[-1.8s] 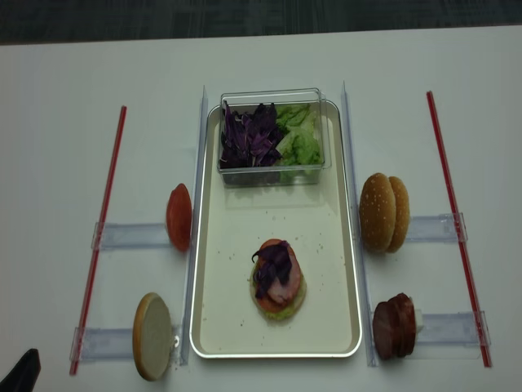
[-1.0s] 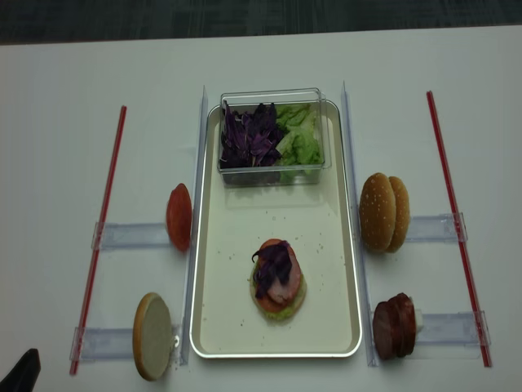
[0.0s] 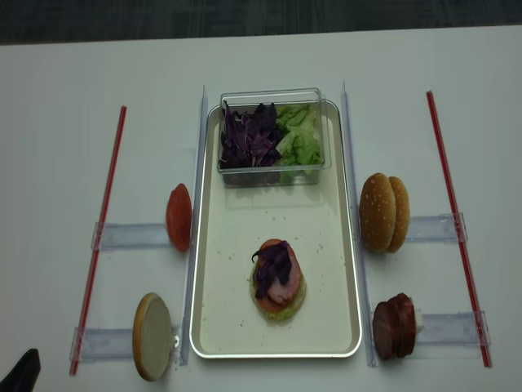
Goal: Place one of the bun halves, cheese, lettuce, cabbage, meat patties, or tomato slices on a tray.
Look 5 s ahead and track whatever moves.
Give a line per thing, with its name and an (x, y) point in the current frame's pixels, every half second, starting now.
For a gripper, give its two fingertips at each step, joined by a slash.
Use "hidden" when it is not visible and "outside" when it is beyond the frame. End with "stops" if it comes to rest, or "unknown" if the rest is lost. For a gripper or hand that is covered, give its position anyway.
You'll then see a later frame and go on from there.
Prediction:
right gripper: outside outside outside outside outside (486, 263)/(520, 268) (480, 240)/(518, 244) (470, 202)/(512, 205) (458, 187)/(498, 191) (449, 191)/(487, 194) (432, 192)/(468, 192)

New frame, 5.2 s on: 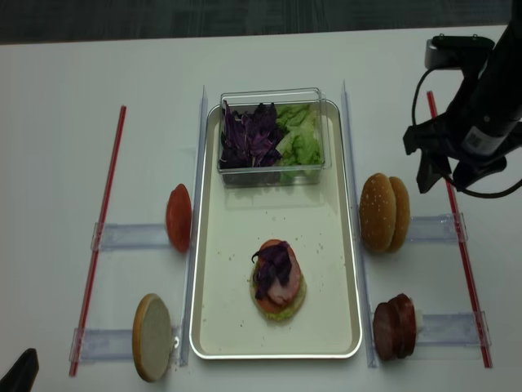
right gripper: (422, 193)/(458, 191) (391, 195)/(425, 193) (374, 195)/(408, 195) (362, 199)/(396, 197) (361, 204)/(394, 200) (363, 209)/(393, 205) (365, 211)/(392, 206) (368, 213)/(391, 207) stops

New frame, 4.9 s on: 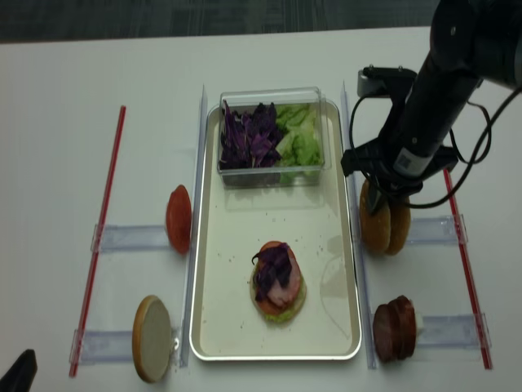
sesame top bun: (375, 215) (375, 204) (375, 193) (368, 200) (354, 228) (340, 255) (335, 235) (309, 245) (292, 254) (275, 262) (275, 266)
right gripper: (371, 214)/(389, 208) (370, 204)/(388, 199) (370, 194)/(387, 190) (364, 201)/(381, 198) (351, 230)/(368, 228) (338, 257)/(356, 255) (336, 233)/(353, 238) (313, 237)/(330, 246) (295, 245)/(311, 255) (278, 252)/(292, 263) (277, 253)/(291, 267)

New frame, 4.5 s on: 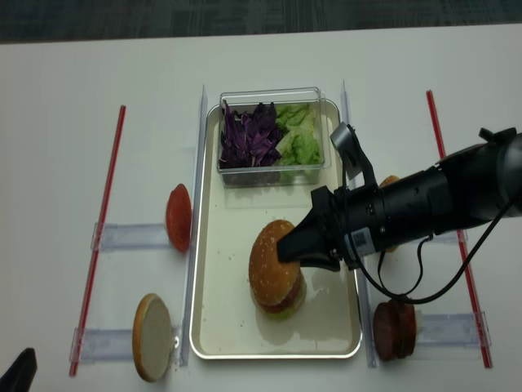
sesame top bun: (275, 262) (275, 266) (275, 269) (276, 273) stops
right gripper: (278, 252)/(292, 263) (277, 253)/(291, 267) (276, 254)/(289, 271) (271, 250)/(292, 278) (269, 243)/(293, 275) (269, 244)/(295, 279) (272, 249)/(299, 280) (285, 250)/(314, 272) (289, 238)/(319, 255) (293, 229)/(326, 243) (302, 216)/(338, 226)

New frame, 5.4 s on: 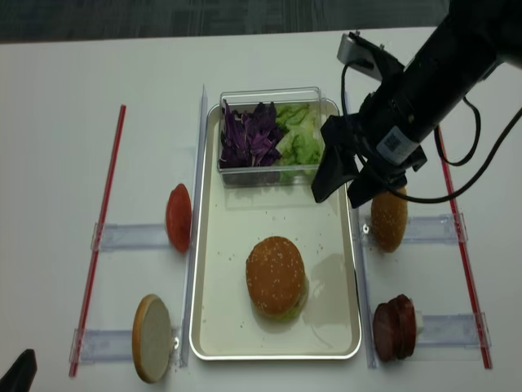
right gripper: (316, 199)/(352, 205) (332, 171)/(373, 174) (356, 169)/(399, 166) (380, 166)/(426, 159) (411, 156)/(459, 148) (442, 144)/(490, 140) (459, 153)/(505, 150) (472, 176)/(516, 174) (489, 226)/(520, 225) (500, 271)/(520, 271) outside

